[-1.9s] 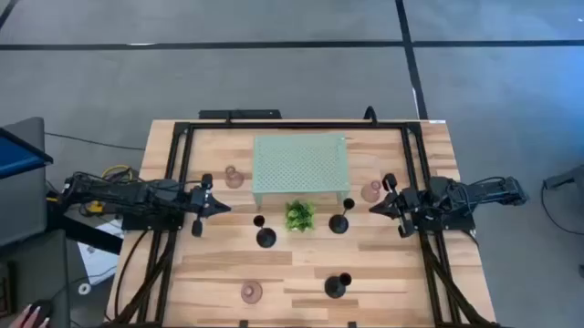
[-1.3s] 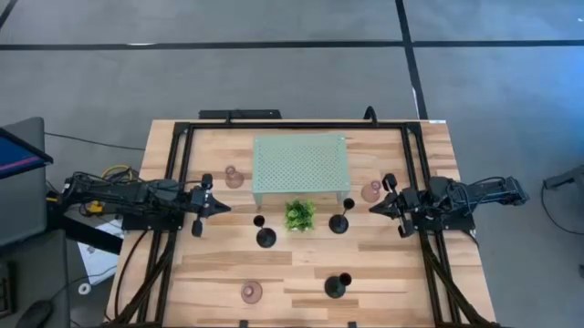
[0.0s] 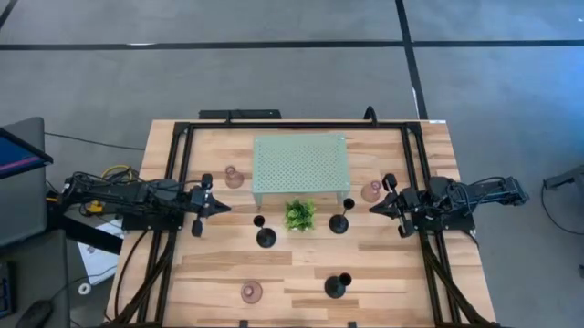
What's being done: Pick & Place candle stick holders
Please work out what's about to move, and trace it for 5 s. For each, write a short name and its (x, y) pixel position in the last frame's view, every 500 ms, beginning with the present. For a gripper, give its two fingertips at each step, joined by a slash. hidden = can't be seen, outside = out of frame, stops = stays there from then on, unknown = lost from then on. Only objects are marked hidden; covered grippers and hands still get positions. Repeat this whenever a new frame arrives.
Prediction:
robot's left gripper: (231, 209)/(231, 209) (231, 208)/(231, 209) (238, 216)/(238, 216) (248, 226)/(247, 226) (255, 220)/(253, 227) (269, 224)/(267, 231) (268, 228)/(266, 235) (264, 215)/(263, 222) (253, 207)/(253, 214) (259, 203)/(260, 205) (260, 196)/(260, 197)

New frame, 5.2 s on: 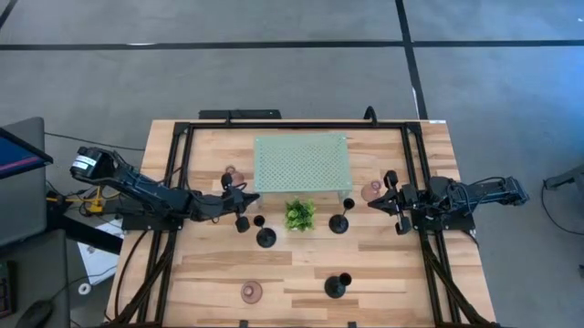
black candlestick holder: (264, 232) (264, 232) (264, 232) (264, 232) (264, 232) (264, 233) (267, 225) (276, 185) (287, 146) (295, 134) (299, 129)
robot's left gripper: (259, 195)/(259, 196) (255, 222)/(255, 222) (258, 226)/(257, 227) (260, 225)/(259, 235) (267, 223)/(266, 234) (269, 228)/(269, 230) (272, 226)/(273, 227) (281, 173)/(281, 174) (298, 124)/(298, 124) (304, 118)/(304, 119) (303, 120)/(303, 120)

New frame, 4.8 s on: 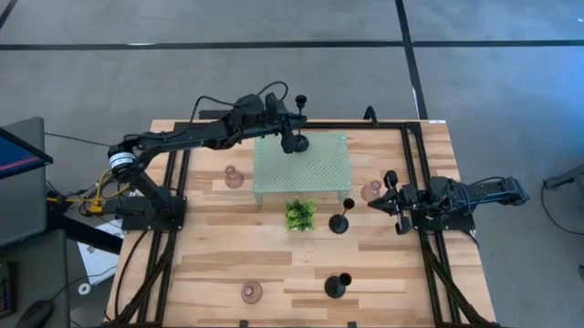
robot's left gripper: (304, 118)/(305, 118) (303, 119)/(303, 120) (302, 116)/(305, 122) (295, 110)/(301, 121) (271, 116)/(276, 128) (261, 169)/(261, 172) (260, 191)/(260, 192) stops
robot's right gripper: (368, 204)/(368, 204) (368, 204)/(368, 204) (368, 204)/(368, 204) (368, 204)/(368, 204) (368, 204)/(368, 204) (368, 204)/(368, 204) (362, 210)/(361, 199) (355, 211)/(353, 200) (347, 213)/(345, 202) (335, 221)/(333, 212) (334, 215)/(334, 215)

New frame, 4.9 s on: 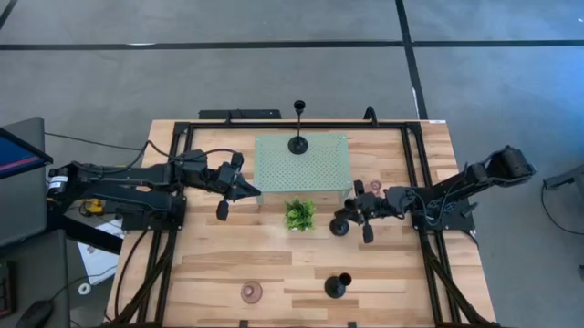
black candlestick holder: (342, 220) (347, 201) (349, 178) (337, 142) (331, 130) stops
robot's left gripper: (260, 192)/(260, 193) (260, 192)/(260, 193) (260, 192)/(260, 193) (260, 193)/(260, 194) (260, 193)/(260, 194) (262, 194)/(262, 195) (263, 194)/(262, 195) (263, 194)/(262, 195) (261, 206)/(261, 207) (260, 216)/(260, 216) (260, 219)/(260, 219)
robot's right gripper: (334, 215)/(334, 215) (335, 210)/(335, 210) (342, 173)/(342, 173) (330, 130)/(330, 130) (325, 117)/(325, 117) (323, 118)/(323, 118) (331, 120)/(332, 111) (374, 146)/(375, 136) (402, 184)/(401, 178) (392, 190)/(390, 185) (391, 194)/(388, 189)

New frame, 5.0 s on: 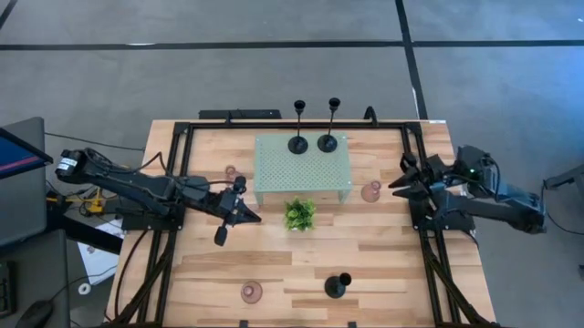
black candlestick holder: (338, 285) (338, 285) (338, 285) (338, 285) (338, 285) (338, 286) (338, 285) (334, 268) (323, 256) (314, 247) (314, 248)
robot's left gripper: (260, 219)/(260, 219) (260, 219)/(260, 219) (260, 219)/(260, 219) (264, 222)/(264, 222) (267, 224)/(267, 224) (264, 234)/(264, 235) (264, 235)/(263, 236) (266, 231)/(265, 232) (289, 232)/(287, 238) (314, 235)/(311, 246) (319, 238)/(316, 246)
robot's right gripper: (391, 194)/(388, 189) (375, 221)/(371, 215) (372, 240)/(369, 233) (362, 261)/(359, 254) (352, 273)/(346, 262) (339, 293)/(332, 280) (334, 293)/(333, 289) (328, 273)/(328, 273) (311, 254)/(311, 254) stops

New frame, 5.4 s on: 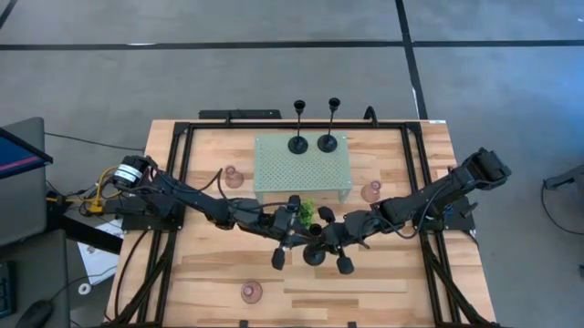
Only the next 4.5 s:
black candlestick holder: (314, 248) (303, 237) (292, 216) (282, 180) (272, 145) (269, 132) stops
robot's left gripper: (318, 240)/(318, 241) (314, 240)/(314, 241) (295, 203)/(295, 204) (281, 143)/(281, 144) (269, 115)/(270, 116) (268, 117)/(269, 117) (268, 118)/(269, 118) (266, 115)/(271, 120) (249, 120)/(257, 129) (250, 173)/(251, 176)
robot's right gripper: (309, 250)/(309, 250) (329, 253)/(327, 249) (356, 243)/(356, 243) stops

